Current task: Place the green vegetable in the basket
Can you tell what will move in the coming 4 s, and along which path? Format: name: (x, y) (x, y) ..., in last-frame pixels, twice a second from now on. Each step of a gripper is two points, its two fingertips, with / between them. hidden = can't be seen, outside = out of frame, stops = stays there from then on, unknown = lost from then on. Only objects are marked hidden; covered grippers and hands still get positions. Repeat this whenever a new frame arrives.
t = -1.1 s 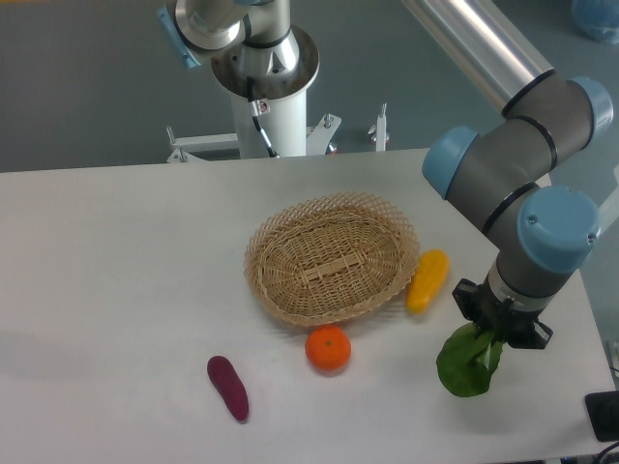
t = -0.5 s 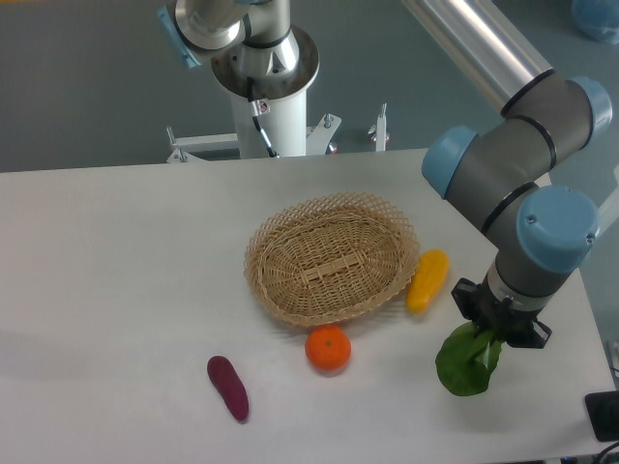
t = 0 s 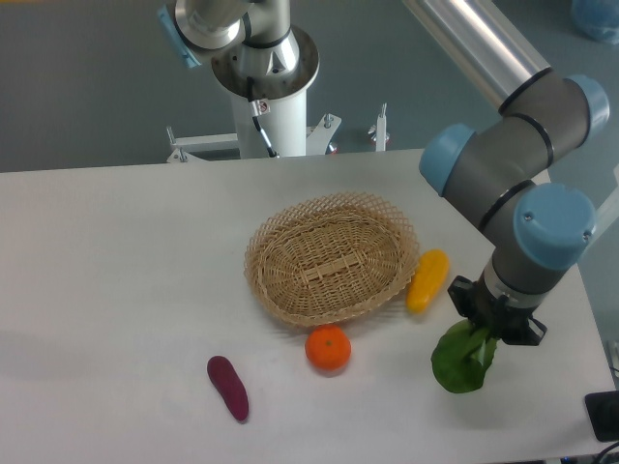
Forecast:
green bok choy: (478, 343) (432, 310) (387, 281) (347, 264) (314, 262) (296, 266) stops
gripper: (490, 340)/(477, 332) (435, 304)/(424, 296) (392, 275)/(382, 267) (349, 259)/(341, 250) (321, 255)/(311, 239) (327, 260)/(302, 220) (365, 274)/(332, 235) (448, 301)/(405, 263) (513, 324)/(463, 287)

